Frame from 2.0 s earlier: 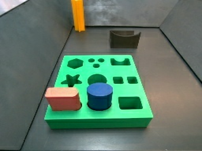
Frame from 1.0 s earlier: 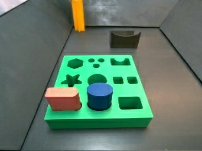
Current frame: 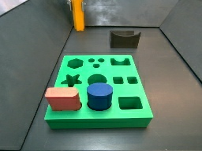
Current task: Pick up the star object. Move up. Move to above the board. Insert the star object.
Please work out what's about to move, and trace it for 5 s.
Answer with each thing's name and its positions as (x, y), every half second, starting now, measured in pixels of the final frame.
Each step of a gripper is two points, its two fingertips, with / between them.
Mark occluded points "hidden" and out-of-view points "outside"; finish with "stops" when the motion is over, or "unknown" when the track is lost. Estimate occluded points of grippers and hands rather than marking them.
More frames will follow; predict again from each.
orange star peg: (78, 14) (78, 14) (78, 13) (78, 7) (78, 3) (78, 1) (79, 1) (84, 2) (89, 3) (98, 5) (99, 6)
gripper: (81, 11)/(74, 10) (82, 11)/(75, 11) (81, 9)/(74, 9) outside outside outside outside outside outside outside outside

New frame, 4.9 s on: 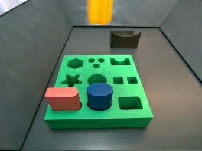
orange star peg: (100, 6) (92, 9) (82, 16) (70, 29) (58, 42) (62, 50) (68, 53) (69, 54) (65, 61) (62, 64) (57, 65)
green shape board: (98, 90) (98, 90) (98, 90) (98, 90) (98, 90) (98, 90) (98, 90) (99, 89) (99, 93) (99, 95) (95, 94)
red rounded block: (64, 101) (64, 101) (64, 101) (64, 101) (64, 101) (64, 101) (64, 101) (65, 101) (68, 109) (68, 112) (61, 111)
blue cylinder: (100, 98) (100, 98) (100, 98) (100, 98) (100, 98) (100, 98) (100, 98) (100, 98) (103, 102) (104, 104) (99, 105)
gripper: outside outside outside (65, 22)/(50, 18) (58, 34)/(45, 28) (63, 42)/(51, 36) (70, 44)/(57, 39) (73, 45)/(59, 42) (67, 53)/(52, 50) (63, 56)/(48, 53) (58, 60)/(44, 57)

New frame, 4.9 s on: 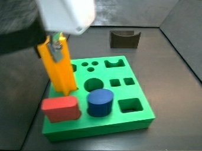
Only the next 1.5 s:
orange star peg: (59, 65) (52, 66) (47, 69) (48, 69)
green shape board: (96, 94) (92, 94) (85, 94) (83, 94)
red rounded block: (62, 111) (57, 109) (46, 109) (45, 108)
blue cylinder: (100, 105) (95, 104) (85, 105) (82, 105)
gripper: (60, 59)/(45, 56) (52, 60)/(38, 56) (47, 65)/(33, 60) (50, 67)/(36, 62)

